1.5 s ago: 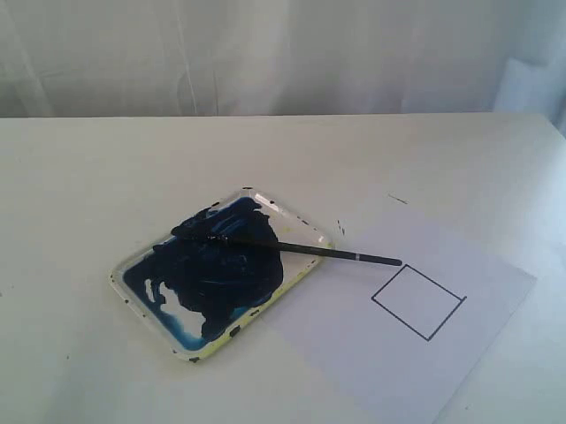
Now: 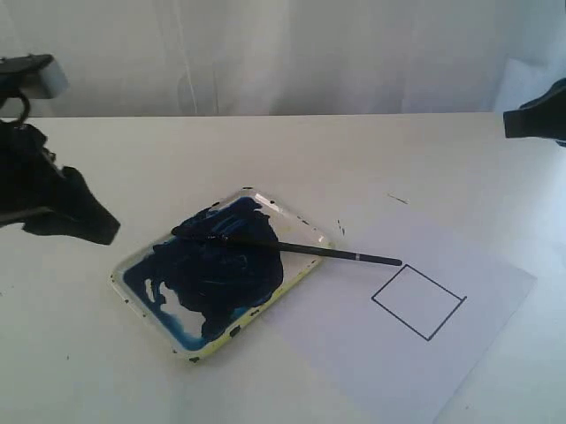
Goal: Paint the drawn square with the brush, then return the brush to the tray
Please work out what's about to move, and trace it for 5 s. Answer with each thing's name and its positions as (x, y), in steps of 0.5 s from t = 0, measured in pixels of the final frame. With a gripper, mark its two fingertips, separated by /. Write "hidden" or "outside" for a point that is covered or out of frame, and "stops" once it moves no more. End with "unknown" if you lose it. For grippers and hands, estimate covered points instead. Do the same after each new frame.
robot's left gripper: (87, 232)/(119, 238) (221, 248)/(254, 270) (290, 295)/(322, 332) (297, 280)/(327, 315) (297, 290)/(326, 326) (292, 301)/(320, 337) (290, 307)/(322, 339) stops
robot's right gripper: outside (526, 124)/(537, 122) (515, 141)/(526, 139) (508, 143)/(518, 141) (448, 170)/(462, 165) (441, 178)/(464, 168) (415, 200)/(434, 189) (415, 200)/(434, 188) (402, 223)/(416, 206) (378, 222)/(398, 201) (376, 231)/(390, 212)

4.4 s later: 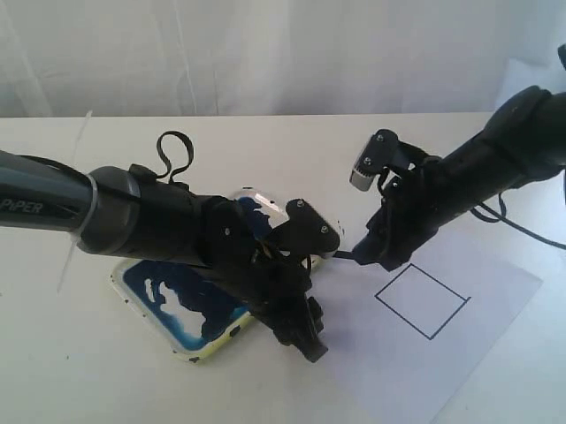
black paintbrush: (287, 246) (287, 246) (287, 246) (287, 246) (287, 246) (287, 246) (287, 245) (326, 232) (391, 211) (452, 193) (488, 199)
robot's right gripper: (385, 230)/(405, 206) (380, 226)/(396, 206) (362, 235)/(375, 217) (365, 235)/(378, 217) (359, 241)/(370, 220) (365, 238)/(373, 224) (367, 235)/(370, 229) (378, 227)/(380, 221) (437, 198)/(440, 191) (526, 189)/(530, 182) outside

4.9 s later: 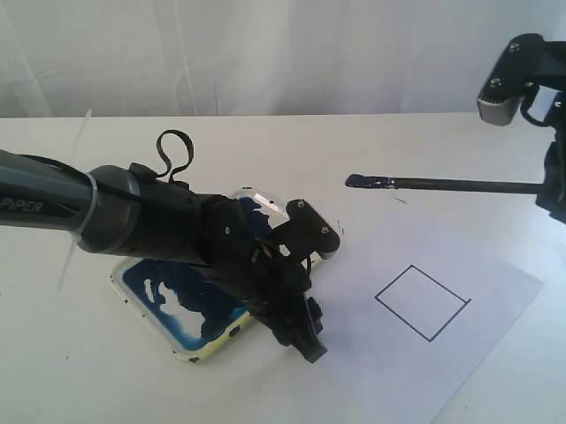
black paintbrush: (486, 186) (495, 247) (504, 308) (503, 308) (502, 308) (502, 314) (502, 319) (513, 323) (522, 320) (521, 322) (524, 318)

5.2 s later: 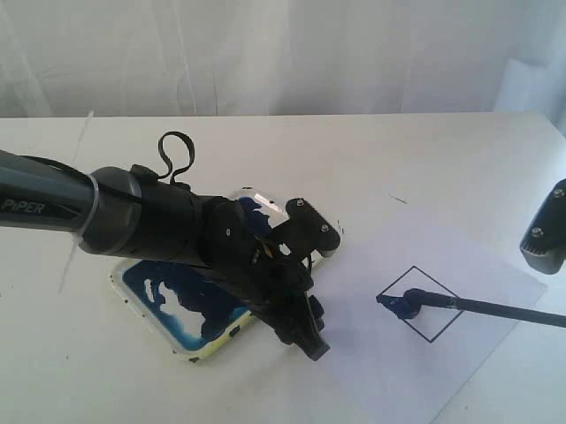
black paintbrush: (527, 314) (513, 314) (504, 316) (527, 307) (529, 295) (515, 306) (524, 298) (529, 297) (533, 294) (528, 293) (531, 304)

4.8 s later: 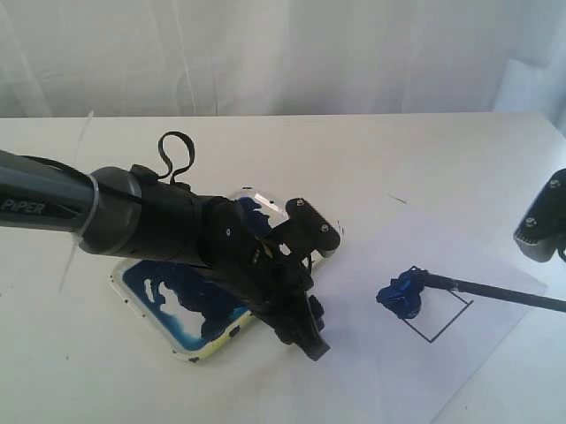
black paintbrush: (527, 299) (536, 310) (543, 303) (535, 305) (530, 309) (538, 312) (546, 313) (544, 327) (549, 325) (553, 330) (559, 328)

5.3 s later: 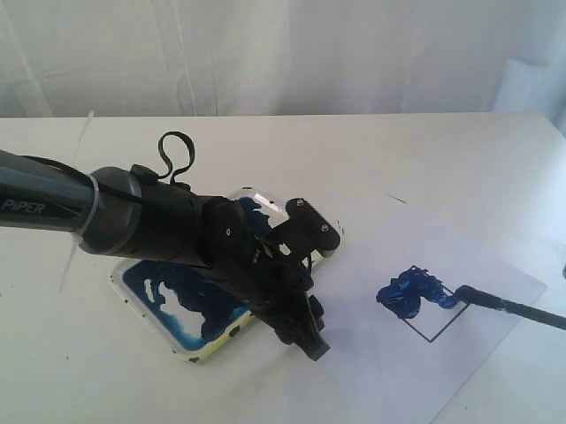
black paintbrush: (564, 323) (561, 333) (557, 343) (554, 353) (555, 351) (546, 357) (554, 352) (545, 350) (536, 351) (541, 356) (545, 341)

